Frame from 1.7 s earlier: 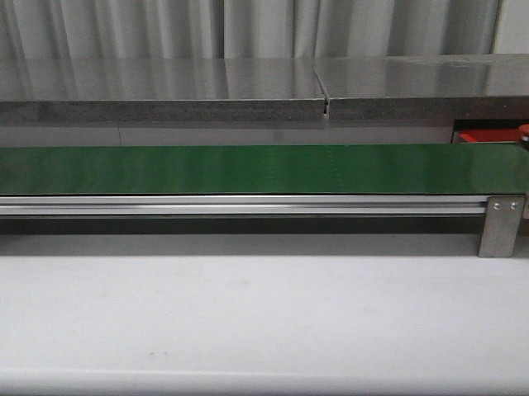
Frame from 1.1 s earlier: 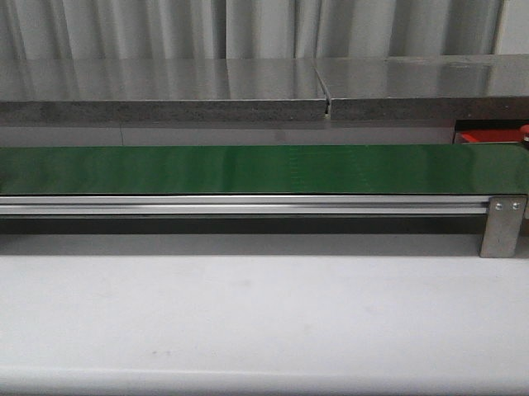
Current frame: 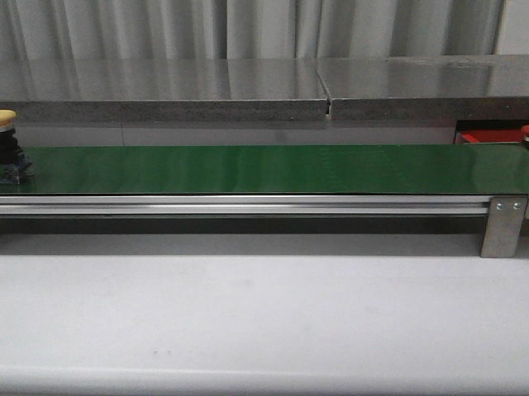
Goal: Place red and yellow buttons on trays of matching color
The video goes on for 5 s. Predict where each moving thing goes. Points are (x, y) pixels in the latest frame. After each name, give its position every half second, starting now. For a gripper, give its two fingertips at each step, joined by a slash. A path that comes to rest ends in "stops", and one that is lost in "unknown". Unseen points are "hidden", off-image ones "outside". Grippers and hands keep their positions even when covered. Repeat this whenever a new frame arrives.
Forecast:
yellow push button: (9, 148) (21, 147) (36, 147) (53, 147) (71, 147) (90, 147) (109, 147) (128, 147) (147, 146) (165, 146) (181, 146)
red push button: hidden hidden hidden hidden hidden hidden hidden hidden (5, 159) (12, 152) (22, 147)
robot's right gripper: outside outside outside outside outside outside outside outside outside (266, 60)/(309, 64) (230, 102)/(273, 98)

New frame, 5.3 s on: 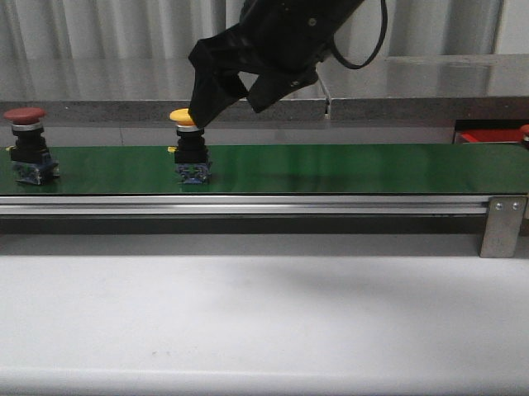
yellow push button: (191, 146) (209, 146) (218, 132) (326, 81) (411, 43) hidden hidden hidden hidden hidden hidden
red push button: (31, 146) (49, 146) (65, 146) (82, 146) (100, 146) (121, 146) (139, 146) (158, 145) (178, 145) (193, 145) (210, 145)
robot's right gripper: (208, 109)/(253, 104) (190, 119)/(233, 115) (198, 120)/(225, 118) (269, 41)/(299, 45) outside outside outside outside outside outside outside

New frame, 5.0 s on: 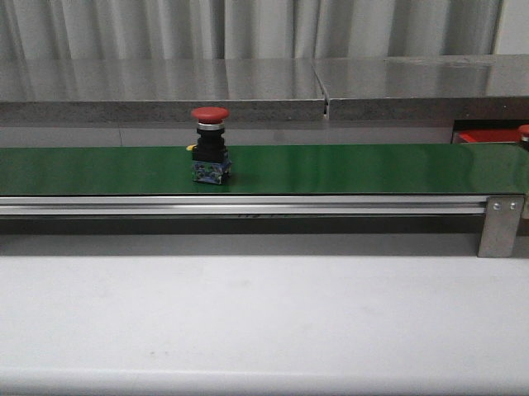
red push button: (210, 145) (230, 145) (247, 145) (266, 145) (284, 145) (303, 145) (322, 144) (338, 144) (364, 135) (422, 96) hidden
robot's right gripper: outside outside outside outside outside (459, 75)/(506, 59) (390, 95)/(426, 78) (342, 122)/(375, 109) (336, 124)/(357, 117) (434, 63)/(465, 59) outside

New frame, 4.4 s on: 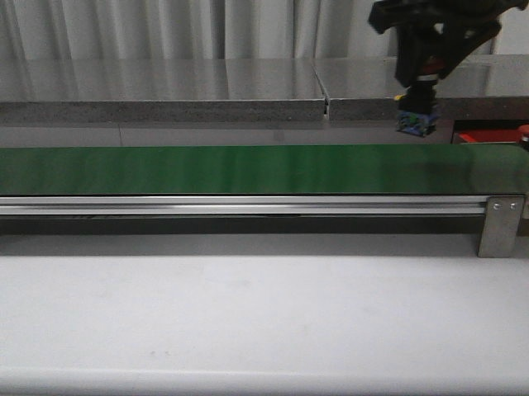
robot's right gripper: (405, 76)/(435, 72) outside outside outside outside outside outside outside outside outside outside

